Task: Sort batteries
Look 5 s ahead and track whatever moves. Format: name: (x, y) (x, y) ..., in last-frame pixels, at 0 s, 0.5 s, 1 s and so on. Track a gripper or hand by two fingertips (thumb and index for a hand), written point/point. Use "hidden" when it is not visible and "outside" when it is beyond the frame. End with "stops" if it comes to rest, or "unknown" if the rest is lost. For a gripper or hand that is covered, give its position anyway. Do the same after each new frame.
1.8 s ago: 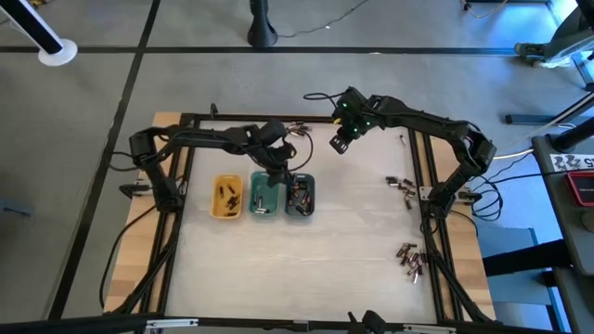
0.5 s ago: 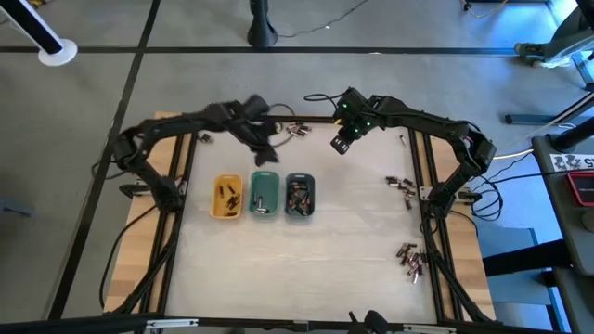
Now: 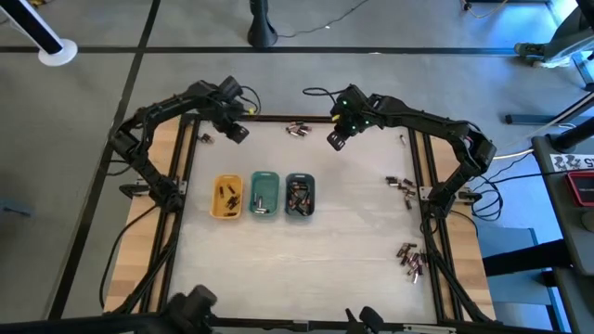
hand on the left: outside outside outside outside (170, 311)/(160, 301) (172, 310)/(163, 299) (174, 312)/(168, 302) (177, 316)/(171, 306) (180, 319)/(174, 310) outside outside
robot's left gripper: (230, 135)/(236, 139) (211, 135)/(218, 137) (211, 133)/(219, 137) (214, 126)/(221, 137) (202, 133)/(208, 144) (205, 135)/(210, 147) (208, 137)/(212, 147) (211, 142)/(213, 146) (217, 142)/(218, 143) (249, 149)/(249, 151) (295, 163)/(295, 165)

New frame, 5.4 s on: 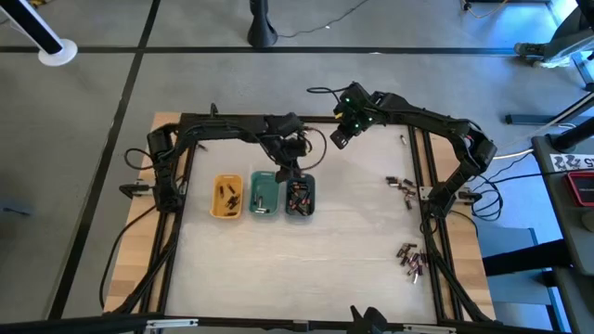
robot's left gripper: (300, 174)/(300, 176) (303, 189)/(303, 191) (299, 192)/(299, 193) (299, 190)/(301, 194) (291, 170)/(294, 177) (225, 134)/(228, 142) (209, 139)/(210, 148) (206, 144)/(206, 152) (203, 146)/(203, 154) (203, 147)/(203, 148) (215, 146)/(215, 146)

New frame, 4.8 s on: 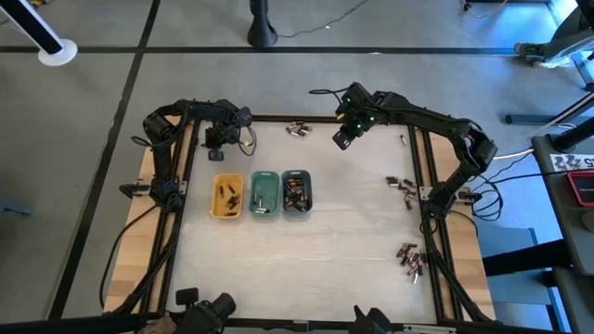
thin black and copper battery: (205, 146) hidden hidden hidden hidden hidden hidden (227, 199) stops
hand on the left: (176, 326)/(168, 315) outside outside outside outside outside outside (186, 321)/(177, 308) (178, 318)/(169, 304) (168, 316)/(158, 302) (169, 315)/(165, 298)
robot's left gripper: (208, 144)/(208, 145) (216, 148)/(217, 149) (222, 183)/(222, 184) (229, 196)/(230, 197) (226, 199)/(226, 200) (226, 196)/(227, 202) (234, 152)/(239, 158) (219, 139)/(222, 146) (207, 133)/(208, 140) (195, 138)/(195, 145) (199, 144)/(199, 151)

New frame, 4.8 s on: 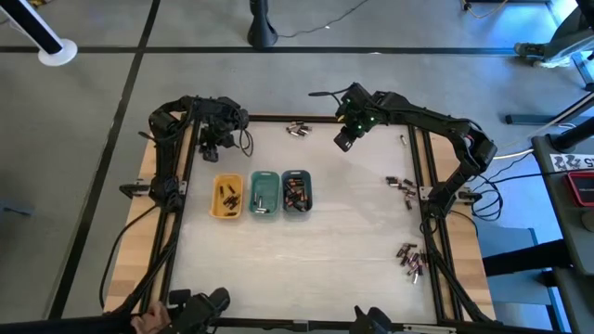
hand on the left: (169, 317)/(159, 302) (168, 312)/(173, 291) (166, 310)/(175, 287) (166, 311)/(175, 289) (170, 312)/(179, 291) (169, 309)/(168, 294) (172, 308)/(170, 292) (172, 309)/(182, 287) stops
robot's left gripper: (199, 145)/(199, 152) (200, 142)/(201, 149) (198, 141)/(199, 148) (199, 134)/(201, 146) (201, 134)/(202, 146) (205, 133)/(211, 144) (210, 133)/(215, 142) (201, 133)/(201, 143) (197, 131)/(196, 144) (198, 134)/(197, 147) (199, 137)/(198, 148)

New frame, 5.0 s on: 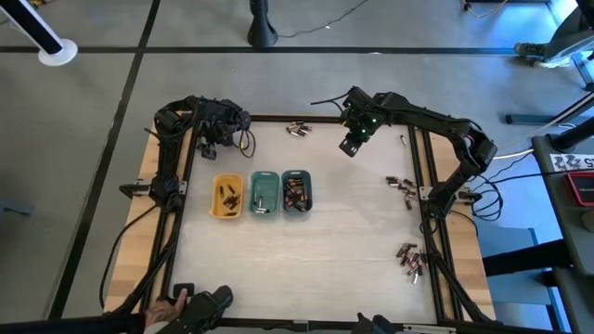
hand on the left: (175, 311)/(185, 289) (174, 312)/(182, 289) (172, 322)/(169, 307) outside outside outside outside outside outside outside outside
robot's left gripper: (199, 137)/(198, 148) (200, 140)/(200, 148) (205, 136)/(207, 145) (228, 154)/(232, 162) (225, 190)/(228, 197) (229, 194)/(233, 204) (228, 190)/(232, 201) (235, 173)/(239, 182) (265, 112)/(272, 119) (257, 107)/(261, 110) (259, 106)/(262, 108)
robot's right gripper: (346, 146)/(347, 146) (345, 145)/(345, 145) (345, 145)/(345, 144) (344, 144)/(344, 144) (343, 143)/(343, 143) (342, 142)/(342, 142) (342, 142)/(342, 142) (338, 135)/(338, 135) (333, 123)/(335, 122) (333, 119)/(339, 113) (325, 108)/(331, 103)

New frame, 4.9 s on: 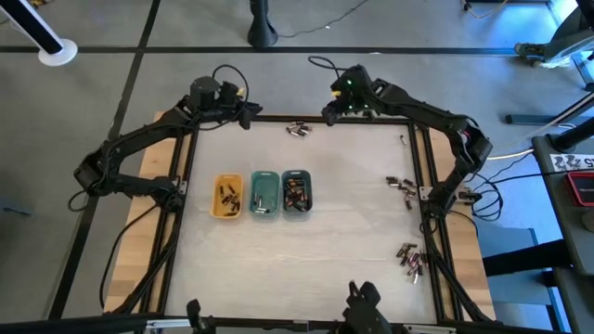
hand on the left: outside outside outside outside outside outside (265, 320)/(252, 295) (257, 303)/(248, 282) (251, 299)/(248, 278) (250, 302)/(249, 284) (252, 308)/(250, 292)
robot's left gripper: (259, 106)/(262, 109) (259, 107)/(262, 109) (259, 109)/(262, 111) (259, 109)/(262, 111) (257, 114)/(260, 117) (276, 113)/(278, 117) (303, 114)/(305, 117) (295, 111)/(297, 118) (294, 122)/(294, 128) (293, 133)/(292, 139) (289, 141)/(289, 142)
robot's right gripper: (324, 109)/(330, 104) (309, 114)/(315, 110) (308, 129)/(313, 124) (309, 131)/(314, 126) (311, 117)/(316, 111) (331, 111)/(336, 105) (357, 105)/(363, 99) (381, 121)/(389, 117) (376, 134)/(384, 132) stops

